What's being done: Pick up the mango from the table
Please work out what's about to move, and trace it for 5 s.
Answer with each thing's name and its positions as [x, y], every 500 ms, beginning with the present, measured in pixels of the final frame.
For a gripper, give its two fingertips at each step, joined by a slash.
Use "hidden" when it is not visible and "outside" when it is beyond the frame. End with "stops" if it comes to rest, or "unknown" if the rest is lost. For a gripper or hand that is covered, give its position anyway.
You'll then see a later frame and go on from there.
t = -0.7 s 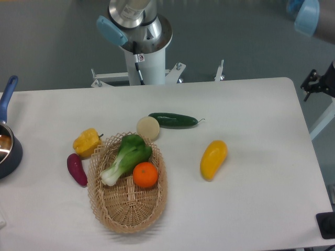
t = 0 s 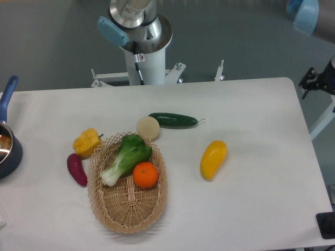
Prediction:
yellow mango: [214, 159] [214, 159] [214, 159] [214, 159] [214, 159] [214, 159] [214, 159] [215, 161] [218, 163] [236, 157] [263, 146]
gripper: [334, 111]/[305, 98] [319, 102]/[290, 94] [287, 125]/[259, 120] [265, 141]/[237, 133] [250, 143]/[223, 136] [236, 148]/[209, 140] [235, 153]/[209, 145] [230, 159]/[205, 150] [223, 162]/[211, 157] [241, 155]/[229, 152] [271, 146]/[257, 142]

